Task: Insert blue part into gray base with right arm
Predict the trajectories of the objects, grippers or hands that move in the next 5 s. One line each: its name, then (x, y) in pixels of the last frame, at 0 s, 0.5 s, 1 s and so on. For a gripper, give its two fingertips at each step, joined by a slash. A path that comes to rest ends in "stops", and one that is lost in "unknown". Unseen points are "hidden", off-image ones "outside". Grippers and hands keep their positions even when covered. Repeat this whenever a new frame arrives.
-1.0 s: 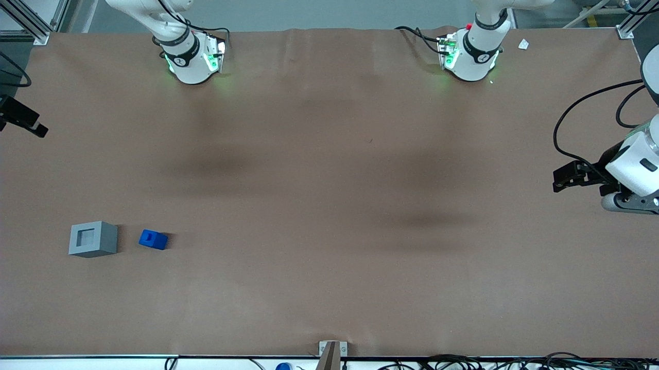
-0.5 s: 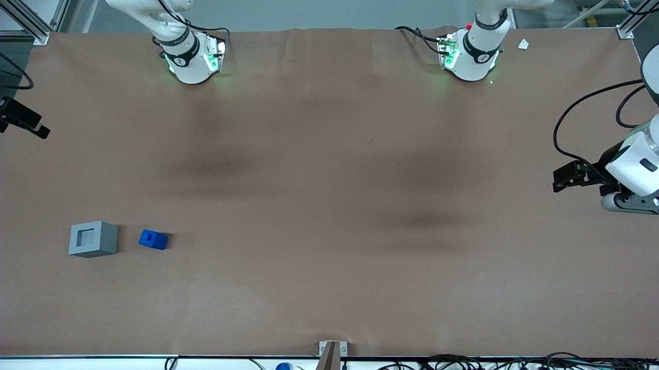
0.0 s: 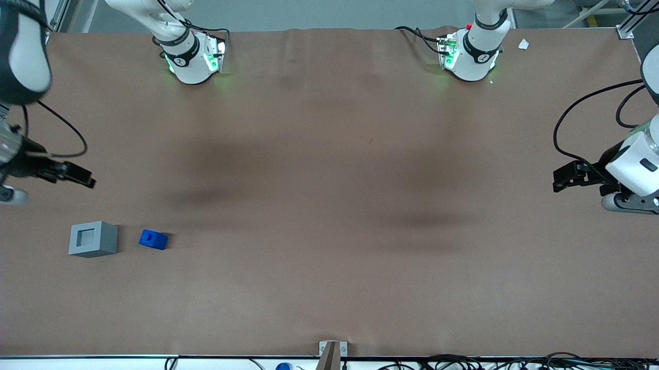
blue block part: (153, 239) (153, 239) (153, 239) (153, 239) (151, 239) (146, 238) (109, 233) (86, 232) (76, 235) stops
gripper: (58, 179)/(92, 183) (100, 214)/(131, 217) (120, 233)/(148, 237) (134, 236)/(160, 240) (145, 238)/(160, 240) (141, 236)/(156, 238) (97, 232)/(113, 232) (73, 231)/(90, 230) (62, 235)/(79, 232) stops

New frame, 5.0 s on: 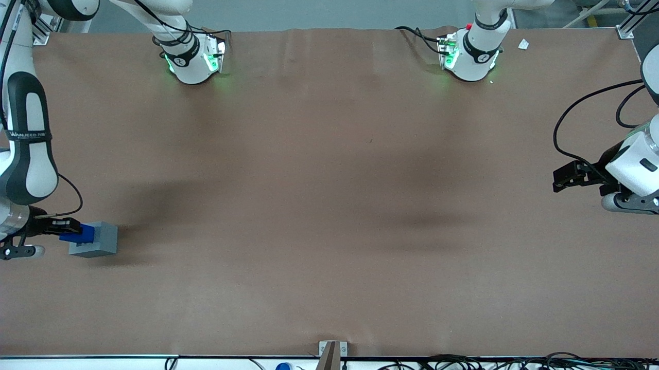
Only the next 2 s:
gripper: (65, 233)/(81, 231) (66, 232)/(82, 231) (68, 235)/(84, 234) (65, 236)/(89, 234) (39, 214)/(70, 214)

